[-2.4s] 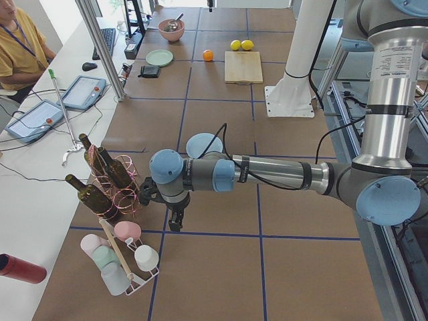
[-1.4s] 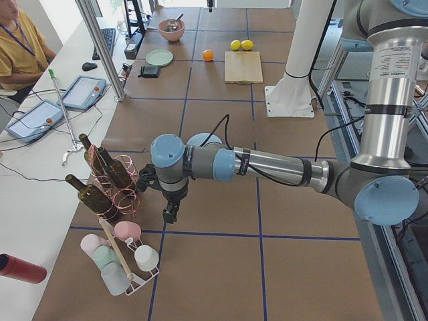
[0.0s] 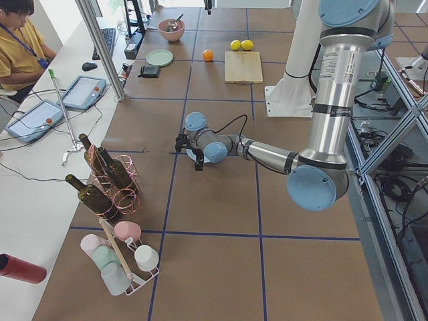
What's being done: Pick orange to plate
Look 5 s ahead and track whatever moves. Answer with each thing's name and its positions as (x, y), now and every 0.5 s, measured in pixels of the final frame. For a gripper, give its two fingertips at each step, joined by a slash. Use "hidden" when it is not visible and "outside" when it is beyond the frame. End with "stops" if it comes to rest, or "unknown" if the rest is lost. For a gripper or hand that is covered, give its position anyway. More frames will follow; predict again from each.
light blue plate: (205, 146) (205, 143) (205, 140) (205, 137) (208, 118) (213, 97) stops
robot's left gripper: (200, 169)/(204, 154) (202, 169)/(204, 157) (201, 167)/(203, 158) (201, 148)/(201, 148) (206, 106)/(206, 105) (214, 105)/(214, 105) (216, 106)/(216, 106) (209, 104)/(208, 93) (198, 113)/(198, 99) (190, 139)/(195, 125) (188, 143)/(195, 129)
robot's right gripper: (210, 15)/(207, 10) (210, 15)/(207, 10) (210, 15)/(207, 11) (210, 15)/(207, 11) (210, 15)/(207, 11) (210, 16)/(207, 12) (210, 16)/(207, 12) (210, 17)/(206, 13) (207, 28)/(205, 24) (204, 47)/(204, 42) (206, 55)/(206, 49)

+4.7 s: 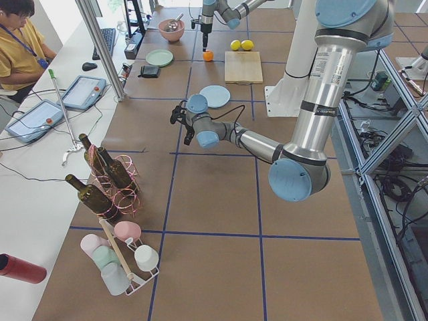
orange: (208, 56) (208, 56) (208, 56) (208, 56) (206, 56) (205, 56) (211, 76) (216, 88) (216, 91) stops
robot's right gripper: (204, 52)/(204, 46) (206, 55)/(206, 49) (208, 56)/(208, 50) (210, 59)/(210, 53) (210, 60)/(210, 54) (207, 62)/(207, 57) (213, 81)/(214, 77) (219, 92)/(220, 88) (216, 97)/(218, 92) (216, 98)/(218, 92) (216, 90)/(219, 83)

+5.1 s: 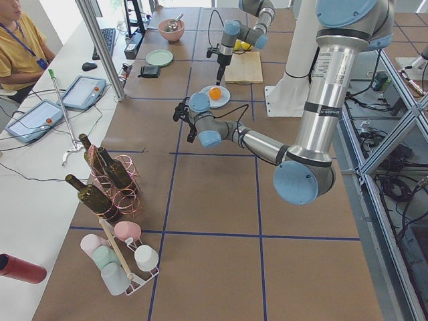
robot's left gripper: (192, 139)/(199, 125) (188, 151)/(197, 136) (178, 179)/(191, 164) (161, 205)/(177, 186) (165, 206)/(174, 184) (168, 208)/(177, 185) (167, 213)/(176, 191) (173, 221)/(182, 199) (177, 224)/(184, 201) (181, 224)/(185, 200) (182, 224)/(186, 200)
robot's right gripper: (218, 84)/(220, 77) (214, 57)/(216, 51) (207, 27)/(206, 20) (207, 8)/(204, 4) (207, 7)/(204, 2) (208, 6)/(205, 1) (208, 6)/(206, 1) stops

